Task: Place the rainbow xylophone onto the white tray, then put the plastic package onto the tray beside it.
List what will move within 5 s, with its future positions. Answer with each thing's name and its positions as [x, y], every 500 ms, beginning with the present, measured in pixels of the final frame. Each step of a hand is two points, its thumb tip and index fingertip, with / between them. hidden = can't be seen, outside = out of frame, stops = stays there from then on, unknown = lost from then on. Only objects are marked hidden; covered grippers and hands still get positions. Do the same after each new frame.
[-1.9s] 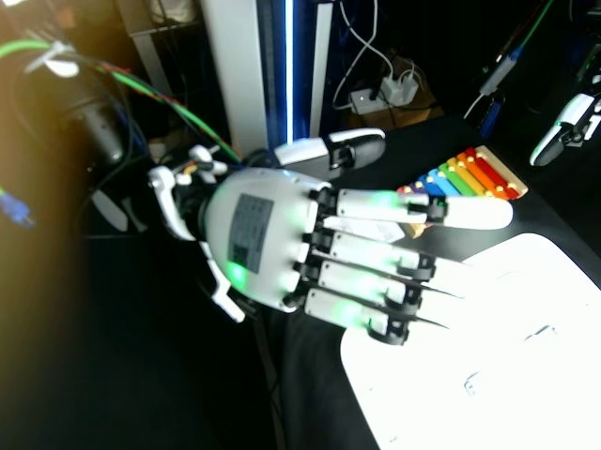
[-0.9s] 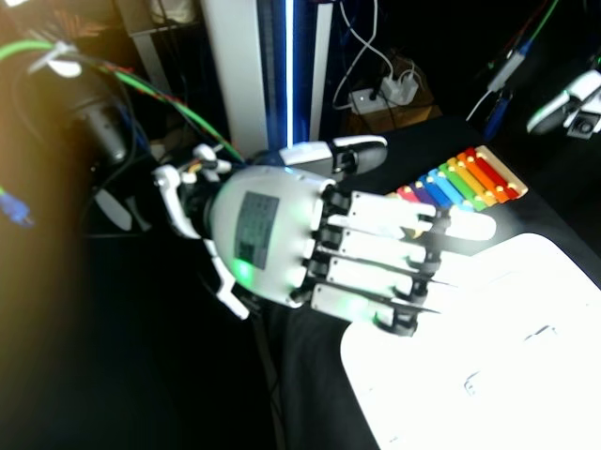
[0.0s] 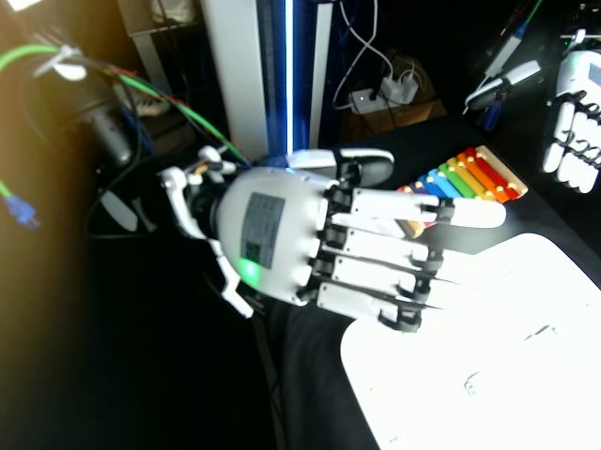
left robot hand: [391, 167]/[503, 215] [391, 170]/[503, 217] [391, 172]/[503, 219] [392, 175]/[504, 219] stops
right robot hand: [468, 105]/[547, 170] [456, 107]/[520, 180] [445, 109]/[492, 190] [441, 115]/[482, 199] [442, 123]/[485, 206] [442, 131]/[486, 213] [441, 140]/[488, 219] [442, 148]/[485, 219] [446, 151]/[482, 218] [449, 154]/[479, 216] [450, 155]/[476, 218]

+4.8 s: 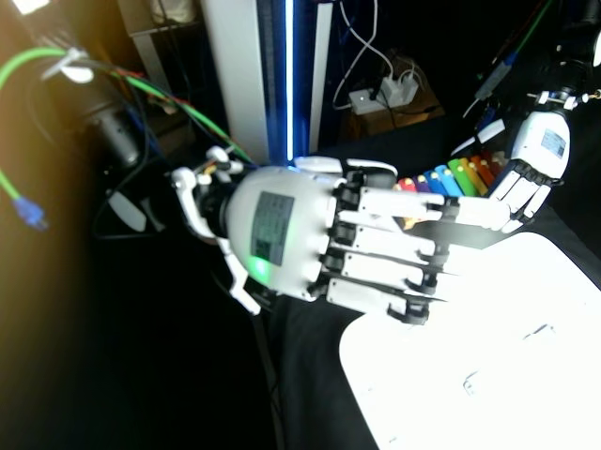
rainbow xylophone: [451, 187] [446, 187] [449, 185] [457, 183] [478, 183] [501, 187] [552, 206] [578, 244] [580, 286] [578, 317] [572, 326]
right robot hand: [452, 156]/[477, 216] [446, 154]/[475, 222] [448, 151]/[482, 217] [454, 148]/[490, 212] [467, 146]/[506, 212] [481, 149]/[536, 212] [510, 168]/[592, 233] [533, 195]/[599, 267] [533, 233]/[599, 302] [530, 261]/[599, 329] [524, 271]/[599, 337]

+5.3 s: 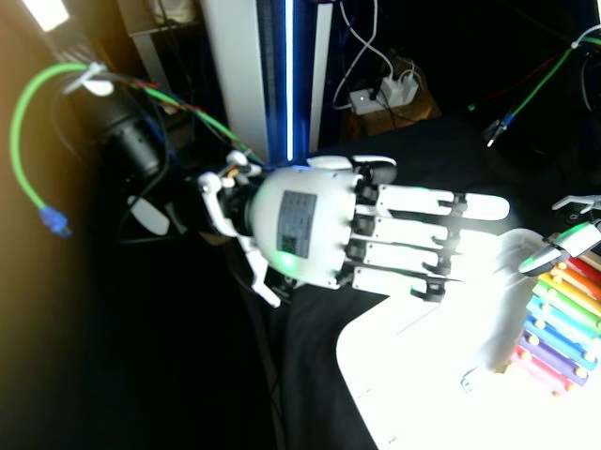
rainbow xylophone: [567, 325] [564, 325] [570, 337] stops
left robot hand: [394, 172]/[507, 208] [396, 167]/[511, 202] [394, 172]/[509, 203] [393, 153]/[513, 174] [380, 117]/[511, 132] [354, 123]/[465, 162] [319, 143]/[426, 192] [303, 160]/[396, 224] [308, 158]/[384, 238] [310, 173]/[385, 248] [312, 178]/[385, 253]
right robot hand: [521, 272]/[599, 337] [520, 274]/[599, 337] [525, 288]/[599, 347] [535, 244]/[599, 305] [538, 153]/[599, 211] [531, 140]/[599, 188] [505, 127]/[599, 173] [497, 129]/[599, 174] [492, 132]/[599, 178] [487, 132]/[599, 179] [483, 139]/[599, 182]

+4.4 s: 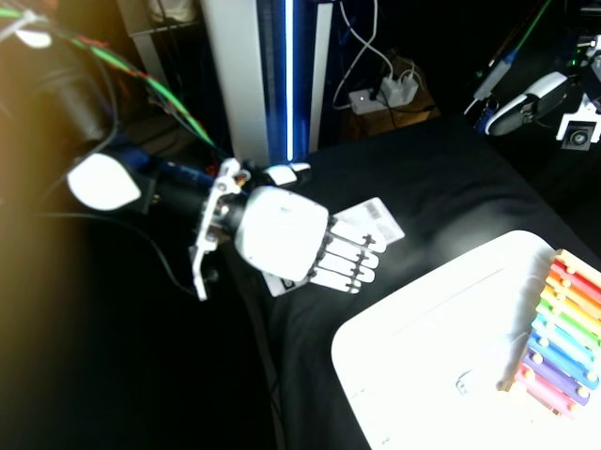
plastic package: [328, 245] [329, 246] [331, 248] [331, 249] [333, 253] [333, 253] [327, 244] [330, 242] [348, 253] [367, 264] [390, 289]
left robot hand: [310, 172]/[385, 247] [311, 177]/[385, 252] [313, 182]/[386, 257] [311, 187]/[384, 259] [307, 206]/[383, 258] [308, 220]/[381, 257] [317, 227]/[373, 255] [334, 237]/[379, 255] [359, 247]/[408, 266] [385, 258]/[437, 277] [412, 278]/[463, 296]
right robot hand: [487, 131]/[599, 178] [483, 137]/[599, 182] [479, 144]/[599, 185] [477, 147]/[599, 188] [478, 148]/[599, 188] [478, 149]/[599, 188] [479, 151]/[599, 189] stops

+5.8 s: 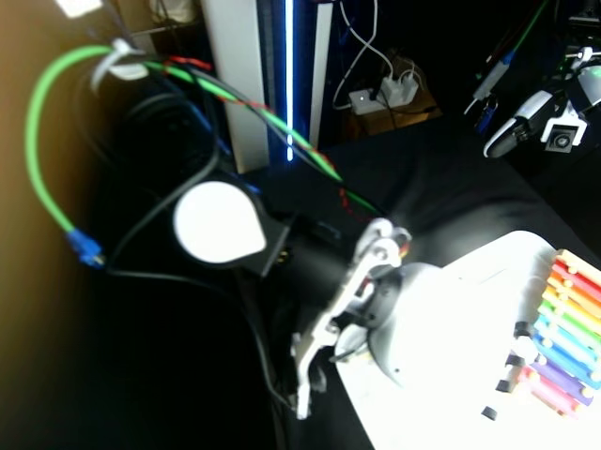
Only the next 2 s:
plastic package: [427, 336] [429, 332] [429, 329] [414, 326] [406, 324]
left robot hand: [455, 314]/[502, 330] [458, 309]/[508, 324] [460, 297]/[524, 317] [469, 258]/[577, 299] [466, 232]/[590, 283]

